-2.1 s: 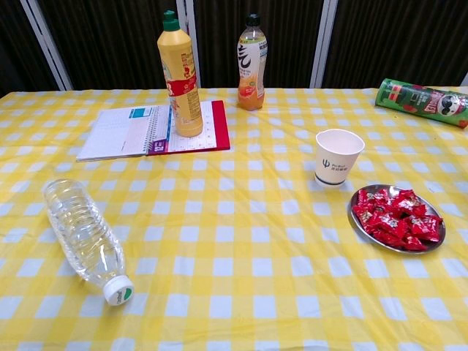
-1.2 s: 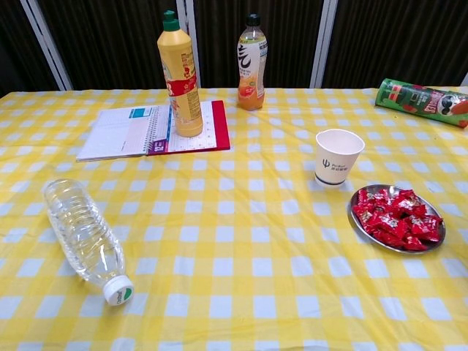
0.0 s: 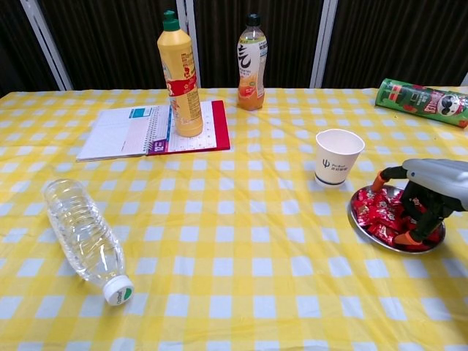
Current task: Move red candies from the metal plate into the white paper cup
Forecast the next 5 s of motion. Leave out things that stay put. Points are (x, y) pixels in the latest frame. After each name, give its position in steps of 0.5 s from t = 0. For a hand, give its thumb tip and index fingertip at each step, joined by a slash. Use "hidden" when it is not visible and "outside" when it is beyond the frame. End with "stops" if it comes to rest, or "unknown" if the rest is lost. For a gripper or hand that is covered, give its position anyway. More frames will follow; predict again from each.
metal plate: (397, 219) (409, 225) stops
red candy: (363, 213) (371, 218) (354, 222) stops
red candy: (368, 199) (385, 214) (376, 184) (364, 124) (344, 128) (341, 134) (336, 133) hidden hidden hidden hidden
red candy: (403, 201) (405, 203) (399, 176) (389, 116) (365, 119) (361, 126) (355, 129) (349, 133) (338, 133) (337, 141) (338, 145)
red candy: (387, 218) (399, 221) (391, 214) stops
red candy: (383, 234) (396, 235) (393, 238) stops
red candy: (413, 242) (428, 246) stops
red candy: (425, 230) (438, 235) (437, 231) stops
red candy: (430, 223) (446, 226) (442, 219) stops
robot hand: (395, 240)/(374, 190) (395, 228)/(388, 205) (386, 196)/(382, 181) (374, 136)/(372, 122) (353, 137)/(352, 125) (349, 145)/(348, 132) (344, 147)/(343, 133) (339, 147)/(336, 133) (329, 143)/(322, 123) (329, 144)/(319, 111) (364, 173)/(348, 128)

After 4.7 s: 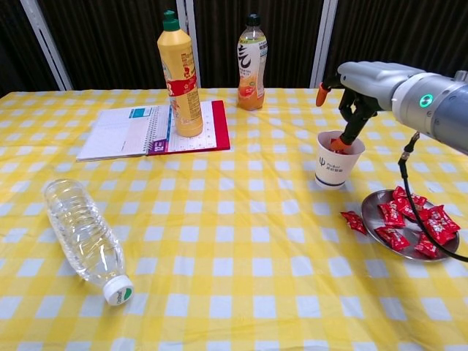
metal plate: (409, 225) (409, 225) (409, 225) (409, 225) (410, 225) (415, 221) (419, 216) stops
red candy: (414, 211) (414, 211) (414, 211) (414, 211) (412, 211) (418, 222) (422, 227) (421, 183) (391, 142) (360, 132) (344, 131)
red candy: (391, 214) (391, 214) (391, 214) (391, 214) (390, 214) (392, 209) (398, 205) stops
red candy: (393, 238) (393, 238) (393, 238) (392, 237) (392, 237) (393, 229) (392, 218) stops
red candy: (428, 246) (428, 246) (427, 246) (424, 246) (420, 242) (423, 238) (427, 234) stops
red candy: (437, 231) (437, 231) (437, 231) (436, 230) (437, 231) (443, 237) (449, 242) (445, 239) stops
robot hand: (331, 145)/(319, 106) (386, 191)/(368, 143) (432, 234)/(408, 179) (432, 248)/(405, 181) (427, 251)/(403, 189) (421, 246)/(410, 212) (413, 236)/(414, 221) (413, 192)/(416, 178) (384, 152)/(387, 138) (357, 142)/(359, 128) (342, 139)/(339, 125)

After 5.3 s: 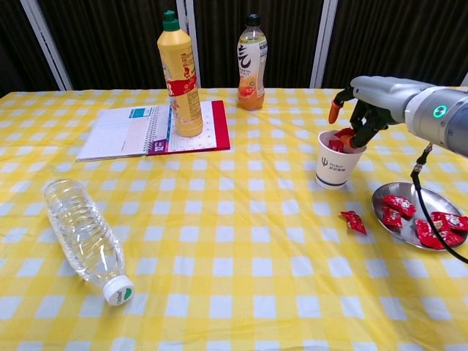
red candy: (345, 134) (344, 146) (345, 151) stops
red candy: (399, 205) (399, 205) (399, 205) (399, 205) (399, 205) (399, 205) (400, 205) (412, 208) stops
red candy: (426, 233) (426, 233) (426, 233) (426, 233) (426, 233) (425, 231) (418, 220) (415, 229) (409, 227) (412, 230) (412, 230)
red candy: (445, 238) (445, 238) (445, 238) (445, 238) (443, 238) (442, 239) (438, 231) (434, 221) (421, 199) (397, 151) (358, 135)
red candy: (450, 221) (450, 221) (449, 221) (448, 221) (447, 221) (446, 220) (442, 213) (441, 207) stops
robot hand: (341, 139)/(331, 123) (349, 137)/(337, 116) (379, 167)/(365, 140) (419, 217)/(402, 185) (432, 234)/(414, 196) (438, 238)/(422, 203) (436, 232)/(423, 208) (432, 228)/(429, 219) (418, 202)/(419, 193) (395, 153)/(397, 144) (357, 136)/(359, 128)

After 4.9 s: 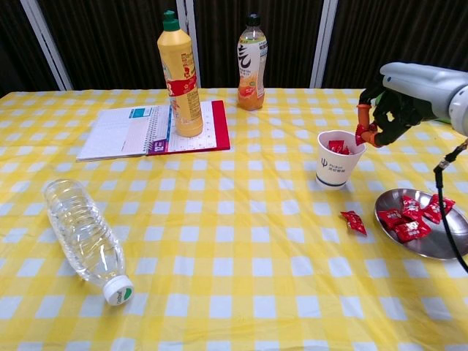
red candy: (411, 208) (411, 208) (411, 208) (411, 209) (412, 210) (416, 211) (420, 218) stops
red candy: (412, 230) (412, 230) (412, 230) (411, 231) (409, 231) (409, 230) (409, 222) (396, 170) (365, 134) (350, 143) (348, 143)
red candy: (363, 134) (339, 138) (337, 144) stops
robot hand: (361, 135)/(364, 127) (339, 137)/(340, 131) (356, 137)/(346, 112) (398, 193)/(385, 166) (414, 228)/(403, 203) (416, 239)/(405, 217) (410, 229)/(410, 217) (395, 177)/(396, 165) (364, 140)/(364, 127) (356, 153)/(346, 127) (374, 177)/(359, 146)

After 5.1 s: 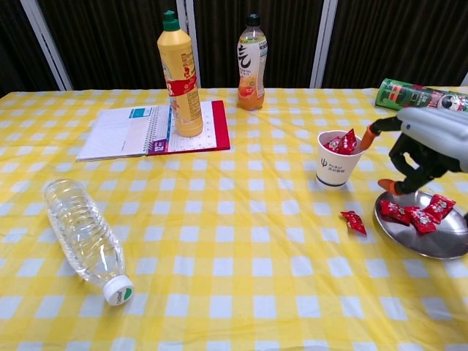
red candy: (354, 222) (354, 222) (354, 222) (356, 224) (358, 220) (360, 191) (366, 119) (357, 121) (355, 137) (350, 139) (346, 137)
red candy: (347, 143) (347, 143) (347, 143) (347, 143) (347, 143) (347, 143) (347, 143) (347, 143) (346, 144) (342, 147) (337, 146)
robot hand: (378, 182)/(362, 150) (379, 220)/(364, 193) (368, 231)/(356, 208) (365, 235)/(356, 215) (365, 230)/(360, 214) (363, 200)/(363, 187) (367, 128)/(369, 116) (359, 129)/(360, 119) (362, 144)/(361, 135) (357, 148)/(353, 136) (356, 141)/(347, 125)

